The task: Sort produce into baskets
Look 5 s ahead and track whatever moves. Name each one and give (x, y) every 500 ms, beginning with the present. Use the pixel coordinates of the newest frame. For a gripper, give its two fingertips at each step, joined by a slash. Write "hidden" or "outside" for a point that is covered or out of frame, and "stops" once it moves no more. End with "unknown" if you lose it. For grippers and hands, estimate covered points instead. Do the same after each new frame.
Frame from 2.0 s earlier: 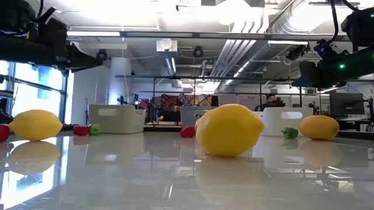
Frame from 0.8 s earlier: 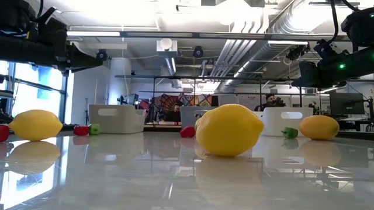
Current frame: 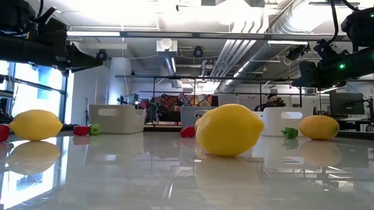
robot's left gripper: (103, 64)/(103, 64) (103, 64)/(103, 64) (103, 62)/(103, 62) (102, 35)/(101, 35) (109, 42)/(109, 42) (122, 44)/(122, 44) (135, 37)/(135, 37) (151, 54)/(151, 54) (187, 65)/(186, 64) (195, 84)/(184, 83) (190, 75)/(160, 75)

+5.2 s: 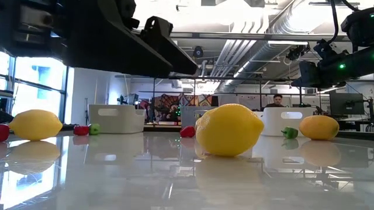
yellow lemon: (229, 130) (230, 129) (231, 129) (233, 129) (234, 129) (236, 130) (237, 130) (238, 130) (238, 130) (245, 130) (244, 127)
robot's left gripper: (194, 70)/(172, 75) (206, 92)/(189, 106) (226, 107)/(214, 132) (224, 120)/(209, 145) (219, 126)/(206, 147) (203, 89)/(199, 84) (216, 91)/(233, 72) (214, 106)/(240, 97) (215, 114)/(242, 104) (229, 124)/(259, 120) (224, 131)/(240, 139)

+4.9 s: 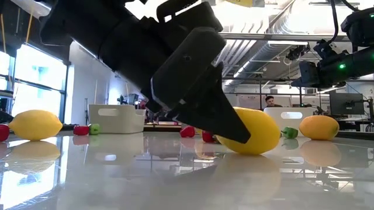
yellow lemon: (248, 131) (228, 115) (208, 99) (193, 90) (199, 108) (200, 116) (195, 119) (192, 123) (197, 124) (196, 124) (191, 124)
translucent gray basket: (203, 120) (203, 120) (203, 120) (203, 120) (203, 120) (202, 120) (194, 120) (185, 120) (184, 120) (184, 120) (188, 120)
robot's left gripper: (224, 131)/(243, 139) (225, 119)/(232, 123) (197, 73)/(202, 74) (186, 89)/(190, 89) (191, 108)/(195, 108) (189, 112)/(192, 112) (185, 112)/(191, 113) (186, 112)/(190, 113) (190, 93)/(190, 93) (196, 109)/(196, 109) (205, 105)/(205, 105)

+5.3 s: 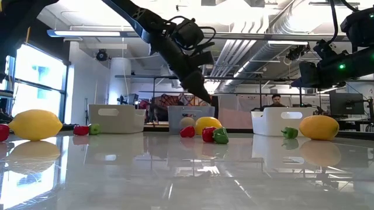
robot's left gripper: (210, 102)/(210, 102) (228, 84)/(228, 84) (214, 73)/(214, 73) (167, 55)/(167, 55) (147, 42)/(147, 42) (146, 43)/(146, 43) (147, 47)/(147, 47) (148, 41)/(148, 41) (148, 40)/(148, 40) (148, 44)/(148, 44) (148, 44)/(148, 44)
robot's right gripper: (293, 85)/(293, 85) (293, 85)/(293, 85) (293, 85)/(293, 85) (293, 85)/(293, 85) (293, 85)/(293, 85) (285, 78)/(285, 78) (277, 68)/(277, 68) (272, 85)/(272, 85) (251, 71)/(251, 71) (222, 99)/(225, 100) (203, 125)/(211, 123)

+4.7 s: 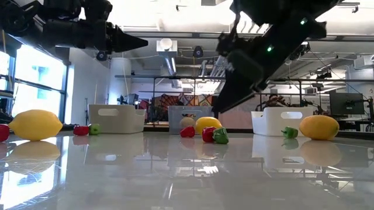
small red pepper: (210, 135) (210, 135) (210, 127) (228, 101) (267, 78) (278, 105) hidden hidden hidden hidden hidden
robot's right gripper: (213, 113)/(219, 113) (203, 134)/(212, 132) (205, 135)/(211, 133) (214, 83)/(218, 83) (266, 80)/(273, 78) (276, 108)/(283, 107) (274, 109)/(281, 108) (266, 116)/(273, 115) (268, 123)/(275, 121) (258, 104)/(268, 101) (241, 93)/(243, 93)

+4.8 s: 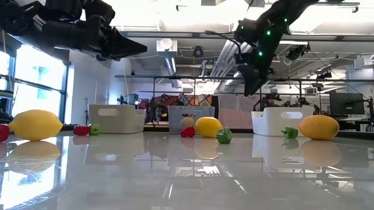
light green pepper: (94, 130) (94, 130) (94, 130) (94, 130) (94, 130) hidden (87, 130) (100, 119) (118, 106) (128, 99) hidden
small red pepper: (81, 131) (81, 131) (81, 131) (81, 131) (81, 131) (79, 131) (72, 130) stops
robot's left gripper: (147, 50)/(147, 50) (148, 47)/(148, 47) (137, 80)/(137, 80) (116, 95)/(116, 95) (106, 118)/(100, 120) (101, 128)/(95, 131) (95, 133)/(95, 133) (116, 112)/(116, 112) (131, 83)/(131, 83) (130, 106)/(130, 106) (125, 120)/(125, 120)
robot's right gripper: (246, 96)/(250, 95) (234, 90)/(235, 90) (220, 96)/(221, 96) (221, 76)/(222, 76) (226, 60)/(227, 61) stops

